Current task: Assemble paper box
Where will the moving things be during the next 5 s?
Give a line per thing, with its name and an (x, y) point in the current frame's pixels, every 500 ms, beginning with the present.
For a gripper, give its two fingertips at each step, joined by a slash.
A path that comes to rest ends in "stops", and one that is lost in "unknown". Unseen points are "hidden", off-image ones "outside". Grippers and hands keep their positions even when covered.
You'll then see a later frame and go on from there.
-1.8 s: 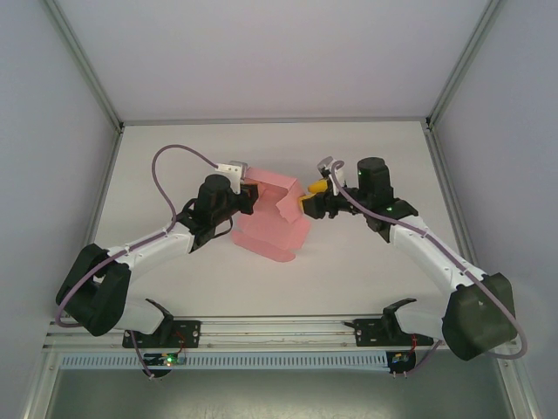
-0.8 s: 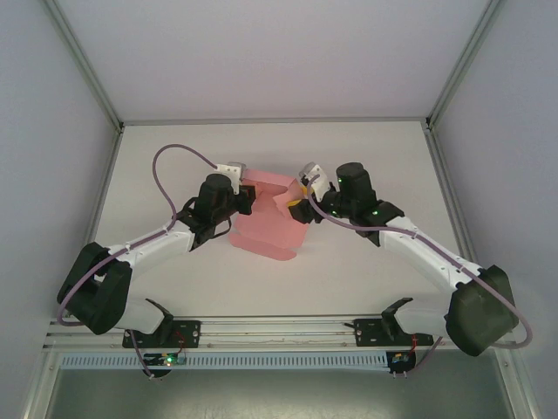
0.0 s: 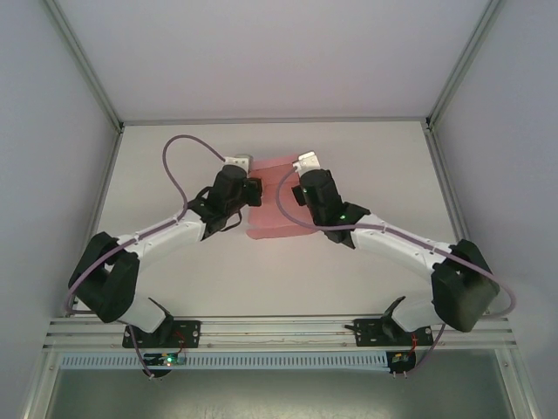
pink paper box: (281, 197) (282, 191) (286, 196) (287, 196) (282, 194) (276, 193) (272, 196) (273, 197) (276, 196) (281, 189) (285, 181)
robot's left gripper: (258, 180)/(259, 180) (257, 178)/(258, 177) (260, 184)/(261, 183) (261, 186)/(263, 186) (256, 184)/(257, 183) (244, 180)/(245, 180) (241, 181)/(243, 181) (244, 183)/(246, 182) (244, 183)/(246, 183) (249, 181)/(250, 181) (253, 177)/(254, 177)
robot's right gripper: (310, 170)/(310, 169) (314, 164)/(315, 164) (320, 171)/(320, 171) (318, 172)/(319, 172) (308, 168)/(316, 168) (294, 171)/(319, 165) (300, 170)/(325, 162) (290, 171)/(306, 162) (290, 169)/(301, 163) (297, 156)/(298, 156) (305, 151)/(306, 150)

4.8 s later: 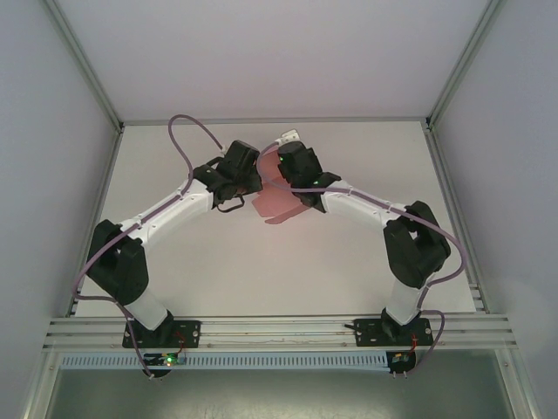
pink paper box: (283, 182) (287, 179) (284, 183) (282, 187) (281, 190) (279, 199) (269, 215) (265, 216) (265, 206) stops
robot's left gripper: (251, 178)/(253, 178) (255, 176)/(257, 175) (256, 174)/(258, 173) (250, 183)/(251, 183) (247, 181)/(249, 181) (247, 181)/(249, 181) (257, 193)/(258, 194) (276, 198)/(276, 199) (277, 194)/(277, 195) (284, 191)/(284, 193) (290, 188)/(288, 200)
robot's right gripper: (301, 152)/(303, 151) (307, 147)/(309, 147) (308, 145)/(309, 145) (297, 160)/(307, 156) (294, 163)/(316, 154) (301, 161)/(327, 151) (336, 169)/(365, 162) (345, 176)/(375, 172) stops

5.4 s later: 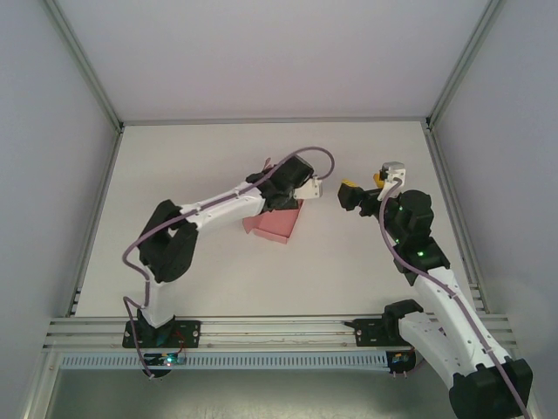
pink paper box: (272, 209) (272, 209) (272, 209) (268, 206) (272, 211) (276, 216) (276, 216) (276, 211) (278, 196) (279, 180) (277, 182)
robot's left gripper: (290, 171)/(293, 195) (242, 163)/(274, 176) (254, 184)/(261, 186) (263, 181)/(263, 182) (274, 176)/(276, 198) (247, 184)/(252, 206) (247, 191)/(250, 204) (246, 197)/(247, 198) (253, 166)/(254, 167) (254, 162)/(255, 162) (254, 169)/(255, 169)
robot's right gripper: (345, 178)/(375, 175) (345, 181)/(374, 179) (345, 182)/(374, 181) (341, 186)/(369, 184) (323, 200)/(346, 187) (303, 195)/(316, 178) (301, 200)/(308, 190) (304, 193)/(304, 193) (305, 170)/(305, 170) (300, 162)/(300, 162) (296, 167)/(297, 167)

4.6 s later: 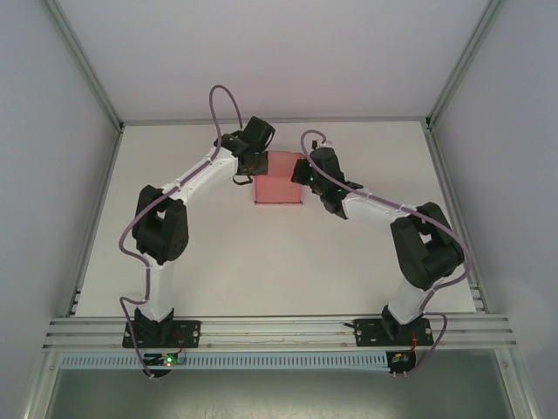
pink paper box: (279, 177) (276, 184) (273, 191) (274, 196) (274, 199) (273, 201) (271, 200) (270, 199) (270, 197) stops
robot's left gripper: (254, 164)/(255, 164) (252, 171)/(253, 171) (251, 177)/(252, 177) (255, 188)/(258, 188) (252, 196)/(260, 196) (231, 191)/(262, 194) (211, 171)/(242, 162) (237, 189)/(259, 174) (245, 195)/(260, 184) stops
robot's right gripper: (298, 162)/(299, 162) (295, 170)/(296, 170) (293, 179)/(294, 179) (298, 188)/(299, 188) (298, 193)/(298, 193) (298, 194)/(299, 194) (297, 194)/(297, 193) (295, 196)/(296, 196) (295, 208)/(295, 207) (294, 216)/(300, 214) (287, 208)/(314, 199)

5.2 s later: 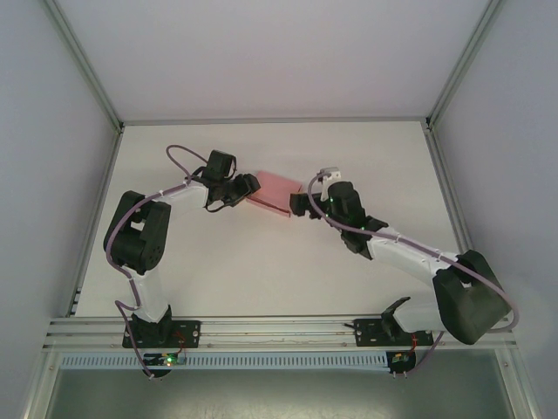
robot's left gripper: (247, 193)/(259, 186) (247, 195)/(259, 187) (248, 197)/(261, 189) (243, 204)/(260, 196) (240, 185)/(261, 177) (255, 188)/(265, 184) (260, 188)/(262, 187) (256, 189)/(257, 189) (256, 189)/(256, 189) (253, 190)/(257, 188) (254, 162)/(278, 175)
robot's right gripper: (295, 192)/(323, 189) (286, 183)/(311, 189) (282, 191)/(304, 198) (286, 192)/(301, 196) (289, 190)/(304, 193) (290, 190)/(305, 193) (291, 191)/(309, 195) (293, 190)/(312, 196) (286, 187)/(299, 195) (289, 184)/(296, 189) (293, 178)/(299, 182)

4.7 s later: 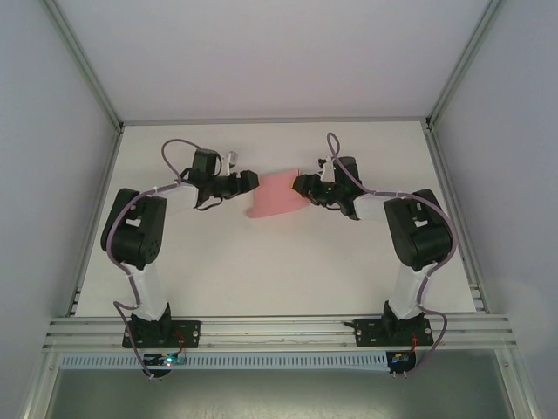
pink paper box: (277, 193) (285, 185) (286, 185) (286, 188) (284, 190) (279, 186) (275, 190) (274, 206) (274, 216) stops
robot's left gripper: (247, 185)/(261, 180) (268, 167)/(291, 193) (267, 179)/(282, 208) (267, 178)/(279, 204) (273, 183)/(279, 199) (274, 185)/(278, 196) (266, 188)/(270, 200) (270, 209)/(273, 219) stops
robot's right gripper: (291, 183)/(296, 188) (296, 177)/(302, 183) (296, 175)/(299, 185) (294, 184)/(298, 194) (295, 179)/(298, 190) (296, 164)/(303, 191) (330, 165)/(349, 177) (315, 183)/(338, 177) (298, 201)/(313, 191) (301, 202)/(309, 196) (303, 197)/(303, 197)

